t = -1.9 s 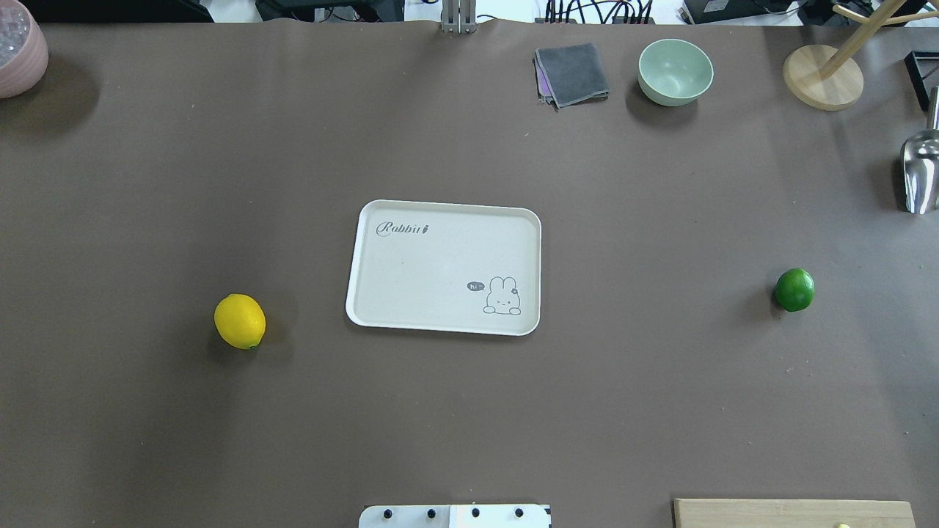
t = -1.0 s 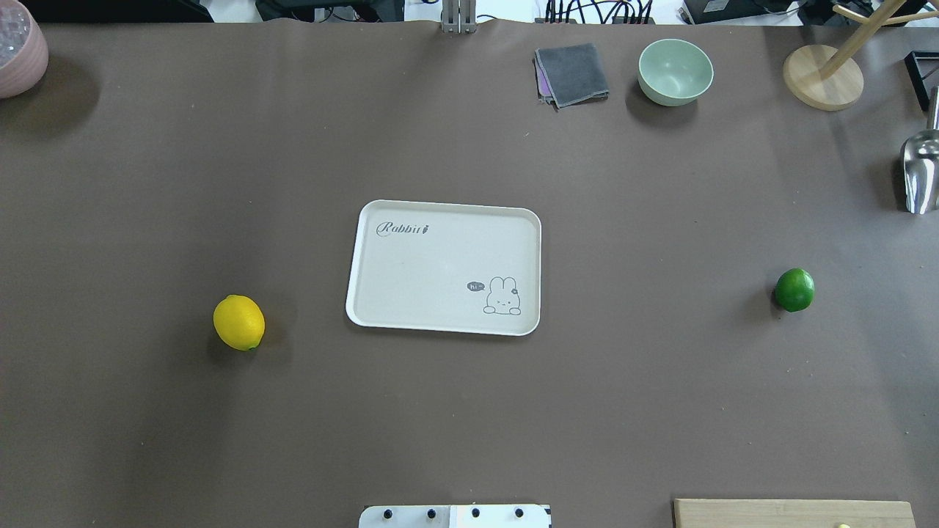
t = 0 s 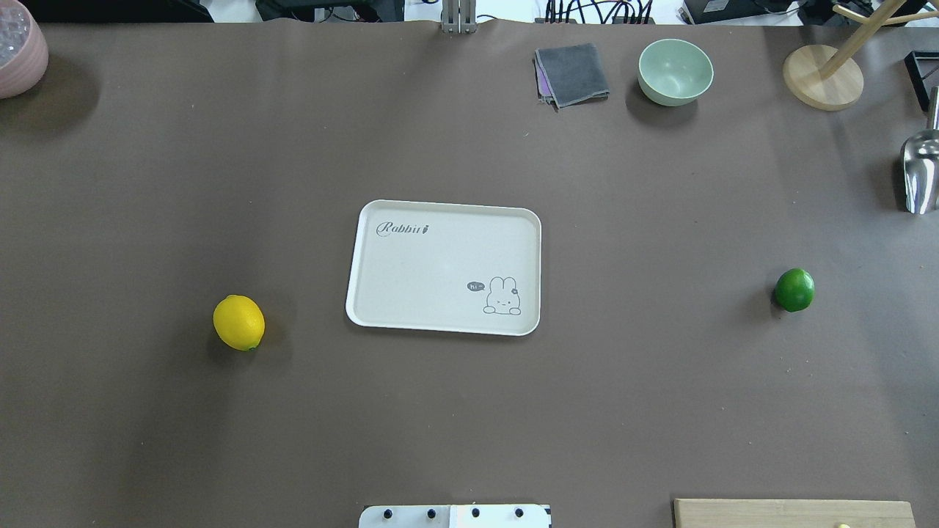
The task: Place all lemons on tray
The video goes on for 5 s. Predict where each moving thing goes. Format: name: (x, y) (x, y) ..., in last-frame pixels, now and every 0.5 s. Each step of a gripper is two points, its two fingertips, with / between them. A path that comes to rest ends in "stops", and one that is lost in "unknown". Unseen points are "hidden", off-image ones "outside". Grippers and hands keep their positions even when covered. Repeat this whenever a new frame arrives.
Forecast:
robot's right gripper: outside outside outside outside outside outside outside (835, 221)/(888, 224) (786, 252)/(838, 256) (769, 268)/(821, 269) (765, 282)/(817, 282)

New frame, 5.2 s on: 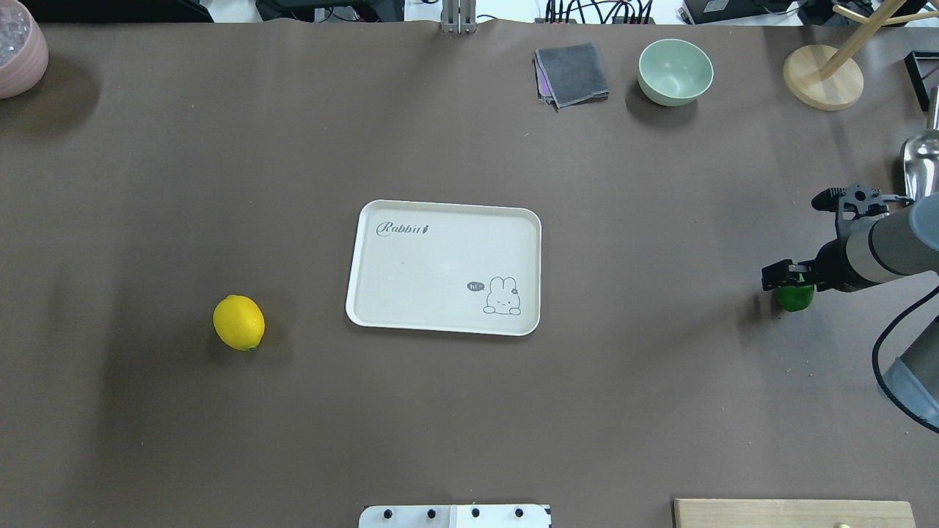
yellow lemon: (239, 321) (239, 321) (239, 321) (239, 321) (239, 321) (239, 321) (239, 321) (239, 321) (239, 321) (236, 315) (257, 290)
green lime: (794, 289) (789, 283) (763, 262) (709, 223) (659, 212) (609, 214) (560, 216) (529, 223) (513, 233) (503, 246) (500, 253)
robot's left gripper: outside outside outside (13, 158)/(58, 147) (90, 203)/(146, 181) (162, 262)/(218, 237) (190, 294)/(246, 271) (205, 325)/(261, 303) (208, 337)/(262, 317) (218, 329)/(258, 314) (237, 290)/(278, 274)
robot's right gripper: (764, 285)/(815, 285) (768, 283)/(798, 284) (748, 257)/(777, 260) (688, 216)/(718, 221) (638, 201)/(668, 207) (572, 208)/(603, 215) (532, 206)/(563, 212) (513, 210)/(544, 216) (497, 222)/(528, 227) (487, 236)/(518, 241) (484, 248)/(515, 252)

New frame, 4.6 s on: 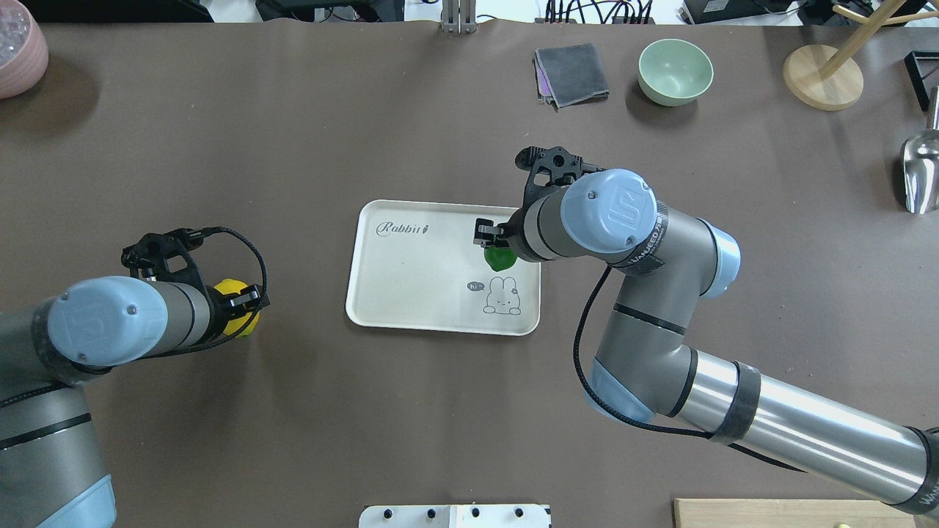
yellow lemon: (233, 308) (266, 282) (327, 257) (383, 274) (400, 274) (412, 272) stops
robot's left gripper: (216, 319)/(257, 304) (261, 279)/(302, 263) (323, 263)/(363, 247) (363, 282)/(402, 268) (384, 285)/(421, 272) (335, 216)/(392, 206) (186, 118)/(251, 122) (36, 102)/(99, 122) outside/(28, 123) outside outside
robot's right gripper: (485, 241)/(516, 246) (486, 248)/(516, 252) (479, 242)/(521, 249) (483, 197)/(535, 210) (532, 153)/(584, 169) (587, 140)/(640, 153) (697, 165)/(752, 165) (774, 170)/(830, 166) (873, 190)/(931, 178) outside outside

